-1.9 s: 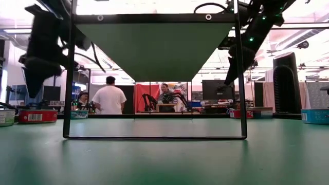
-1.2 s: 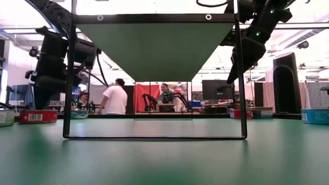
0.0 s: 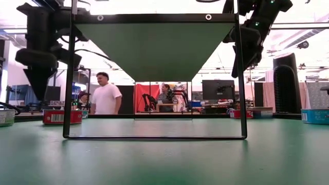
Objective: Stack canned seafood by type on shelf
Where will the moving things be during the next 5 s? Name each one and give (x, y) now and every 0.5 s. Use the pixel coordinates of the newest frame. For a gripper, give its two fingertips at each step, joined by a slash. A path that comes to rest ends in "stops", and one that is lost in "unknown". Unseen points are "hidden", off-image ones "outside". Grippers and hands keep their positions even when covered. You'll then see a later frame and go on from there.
red tuna can: (62, 117) (62, 117) (62, 117) (74, 117) (86, 117) (96, 117) (108, 117) (141, 118) (150, 118) (164, 118) (176, 118)
black metal-framed shelf: (155, 72) (155, 72) (155, 72) (155, 72) (155, 72) (155, 72) (155, 72) (155, 72) (154, 72) (146, 72) (141, 71)
left gripper: (40, 101)/(42, 100) (22, 108)/(24, 107) (15, 115)/(17, 114) (34, 114)/(36, 113) (53, 114)/(55, 113) (71, 114)/(72, 113) (90, 119)/(92, 117) (120, 118)/(121, 116) (127, 124)/(130, 121) (143, 122)/(144, 119) (157, 119)/(157, 116)
right gripper: (234, 78)/(232, 77) (234, 78)/(232, 77) (240, 84)/(238, 83) (242, 92)/(240, 91) (244, 101)/(242, 100) (247, 108)/(245, 106) (243, 105)/(241, 103) (214, 98)/(212, 94) (198, 116)/(195, 112) (188, 123)/(186, 119) (185, 124)/(184, 119)

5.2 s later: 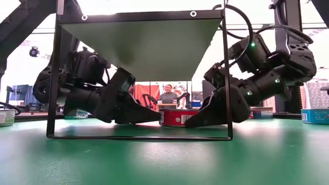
red tuna can: (179, 118) (182, 118) (186, 115) (189, 109) (197, 85) (209, 33) (199, 8) hidden hidden hidden hidden
black metal-framed shelf: (141, 71) (142, 71) (144, 71) (144, 71) (144, 71) (144, 71) (140, 71) (130, 71) (121, 71) (115, 71) (117, 71)
left gripper: (160, 118)/(160, 116) (164, 118)/(164, 115) (163, 119)/(162, 116) (152, 120)/(152, 117) (138, 115)/(138, 113) (120, 102)/(120, 100) (113, 92)/(113, 90) outside outside outside outside
right gripper: (185, 124)/(183, 119) (185, 124)/(183, 119) (189, 121)/(186, 116) (195, 114)/(191, 110) (202, 90)/(198, 86) (210, 39)/(207, 37) (198, 22)/(195, 21) (192, 45)/(188, 43) (187, 57)/(183, 55) (184, 62)/(180, 60) (186, 63)/(182, 61)

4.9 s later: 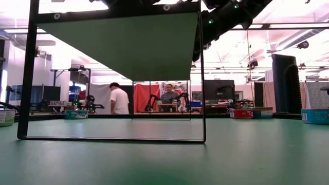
red tuna can: (241, 114) (241, 114) (241, 114) (241, 114) (241, 114) (241, 114) (241, 114) (241, 114) (235, 115) (210, 118) (203, 118)
black metal-framed shelf: (115, 71) (122, 71) (122, 71) (134, 71) (146, 71) (148, 71) (152, 71) stops
left gripper: outside outside outside outside outside outside (110, 63)/(113, 61) (83, 71)/(87, 69) (56, 81)/(63, 78) (84, 94)/(89, 91) (97, 100)/(101, 97)
right gripper: (185, 63)/(181, 61) (188, 63)/(184, 61) (187, 64)/(184, 62) (194, 63)/(191, 61) (204, 62)/(202, 59) (216, 63)/(214, 59) (230, 77)/(228, 74) (240, 102)/(238, 100) (243, 107)/(240, 106) (235, 89)/(233, 88) (235, 103)/(233, 100)

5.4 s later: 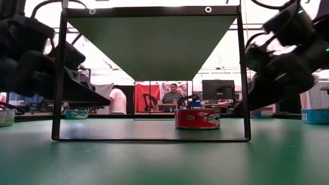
red tuna can: (197, 119) (165, 119) (168, 119) (180, 119) (183, 118) (182, 118) (183, 117) (189, 117) (197, 117) (205, 117) (233, 91)
left gripper: (108, 105)/(111, 102) (117, 122)/(119, 119) (141, 122)/(141, 119) (159, 120)/(158, 117) (165, 119)/(164, 116) (167, 118)/(166, 116) (167, 118)/(167, 115) (153, 119)/(153, 116) (135, 121)/(135, 118) (117, 123)/(118, 120) (108, 103)/(109, 100)
right gripper: (234, 113)/(233, 110) (207, 125)/(205, 121) (217, 123)/(214, 119) (214, 124)/(211, 120) (195, 126)/(192, 120) (186, 125)/(184, 119) (186, 124)/(184, 118) (192, 124)/(190, 118) (200, 123)/(197, 118) (209, 123)/(205, 117) (236, 96)/(232, 92)

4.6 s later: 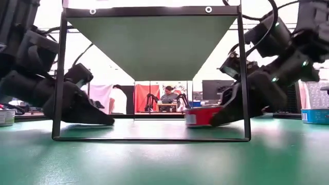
red tuna can: (207, 117) (240, 85) hidden hidden hidden hidden hidden hidden hidden hidden hidden
left gripper: (113, 123)/(114, 120) (107, 98)/(108, 95) (89, 91)/(93, 89) outside outside outside outside outside outside outside outside
right gripper: (210, 123)/(206, 117) (243, 89)/(238, 85) outside outside outside outside outside outside outside outside outside

